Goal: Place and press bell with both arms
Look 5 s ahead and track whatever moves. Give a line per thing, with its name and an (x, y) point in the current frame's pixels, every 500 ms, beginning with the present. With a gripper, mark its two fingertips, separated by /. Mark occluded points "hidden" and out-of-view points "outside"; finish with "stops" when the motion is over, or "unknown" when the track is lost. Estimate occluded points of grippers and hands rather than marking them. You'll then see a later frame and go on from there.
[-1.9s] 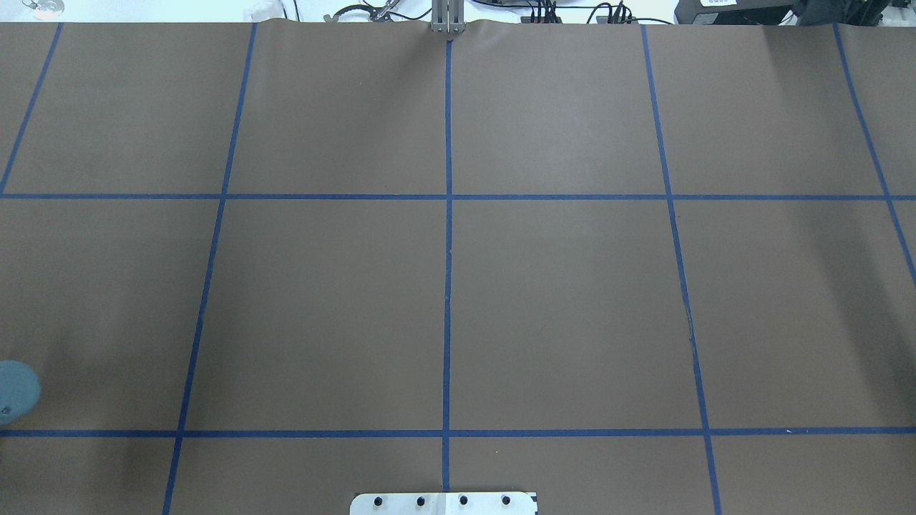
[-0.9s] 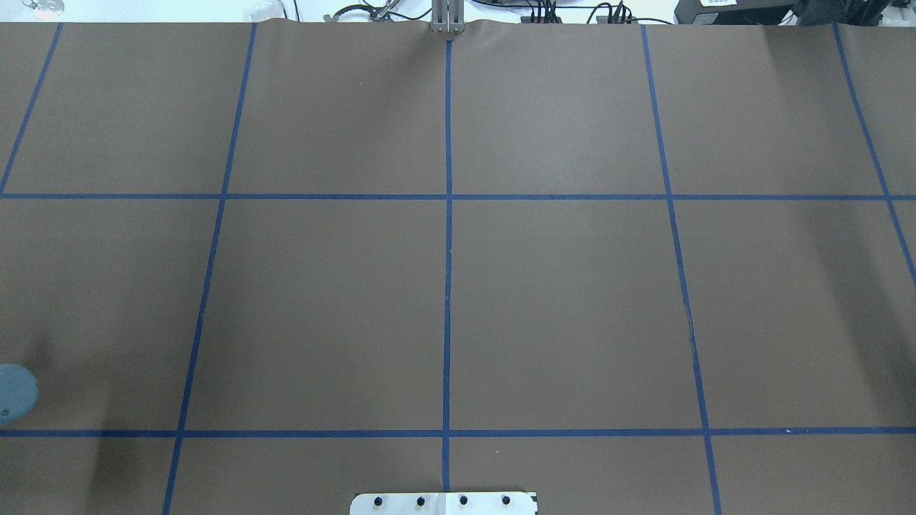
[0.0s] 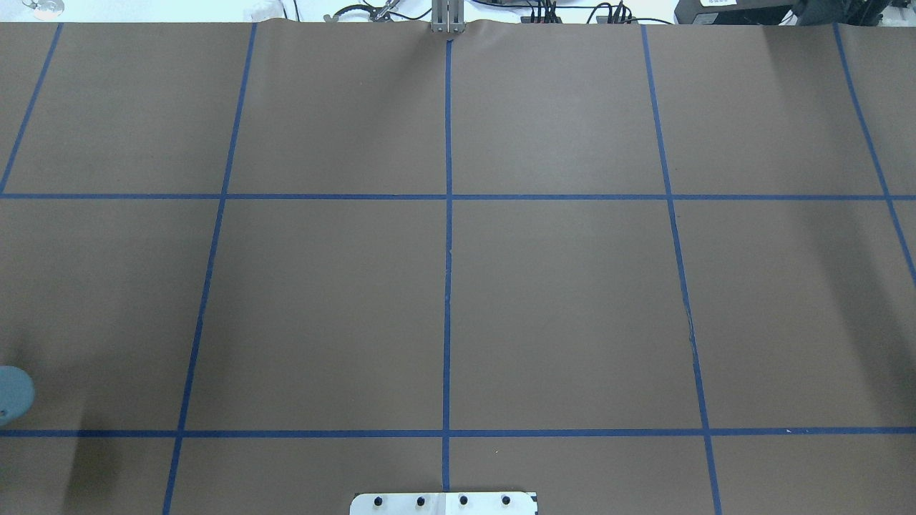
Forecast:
light blue call bell: hidden hidden hidden hidden hidden hidden hidden (175, 100) (253, 133) (357, 168) (437, 188)
robot's left gripper: outside outside outside outside outside outside outside (62, 84)/(103, 73) (239, 127)/(276, 128) (365, 165)/(399, 173) (437, 180)/(470, 188)

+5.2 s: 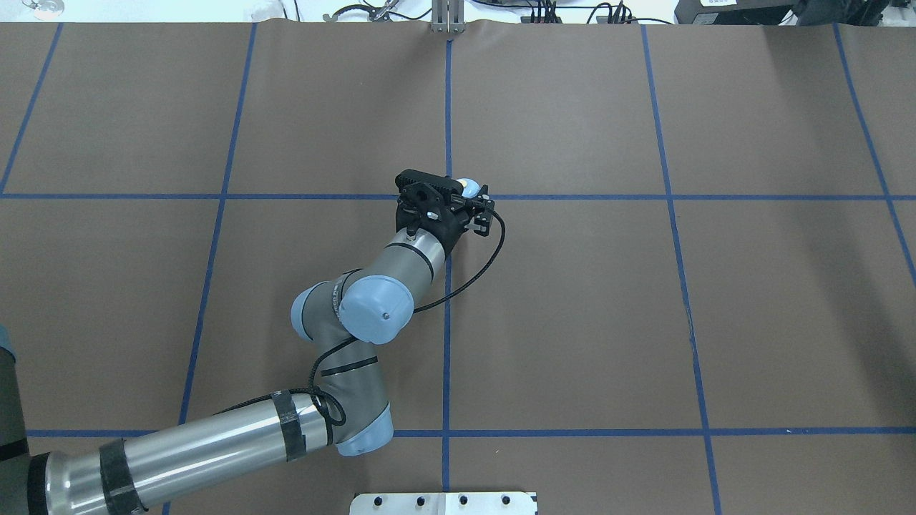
light blue call bell: (465, 195) (471, 205) (471, 213) (471, 216) hidden (469, 230) stops
robot's left gripper: (450, 181)/(483, 189) (459, 190)/(490, 199) (458, 198)/(489, 207) (458, 203)/(493, 213) (463, 199)/(511, 213) (465, 149)/(516, 162) (403, 77)/(455, 89) (303, 51)/(353, 66) (216, 53)/(265, 68) (123, 41)/(173, 61) (61, 51)/(111, 76)
robot's right gripper: outside outside outside outside outside outside (907, 149)/outside (744, 131)/(802, 138) (619, 146)/(677, 156) (528, 181)/(577, 192) (494, 203)/(500, 204)

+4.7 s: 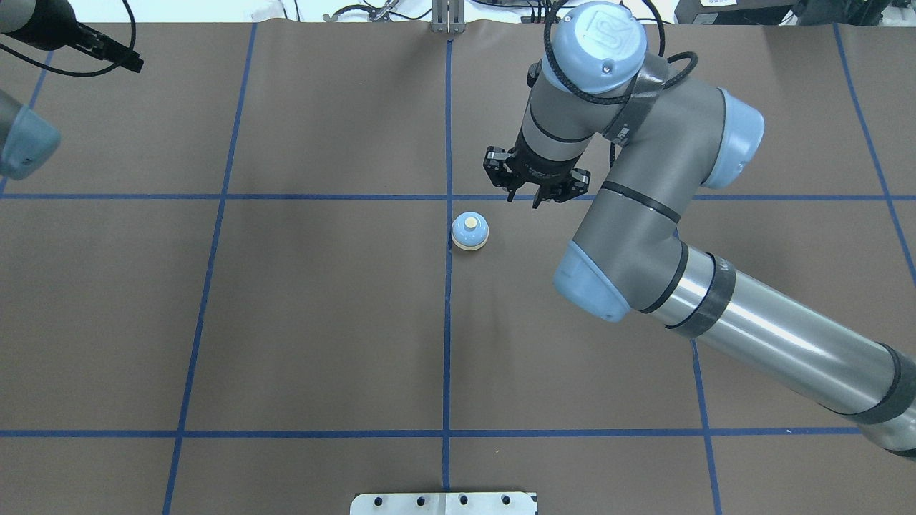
robot's left gripper: (88, 44)/(137, 67) (50, 54)/(100, 80) (47, 53)/(97, 80) (47, 53)/(97, 79) (47, 52)/(97, 79) (47, 51)/(97, 78) (30, 53)/(80, 81) outside/(3, 101) outside outside outside
robot's right gripper: (507, 194)/(537, 202) (477, 204)/(477, 204) (471, 212)/(471, 212) (474, 224)/(474, 224) (474, 229)/(474, 229) (471, 216)/(471, 216) (492, 185)/(509, 188) (595, 177)/(653, 183) (764, 191)/(823, 185) (895, 208)/outside outside

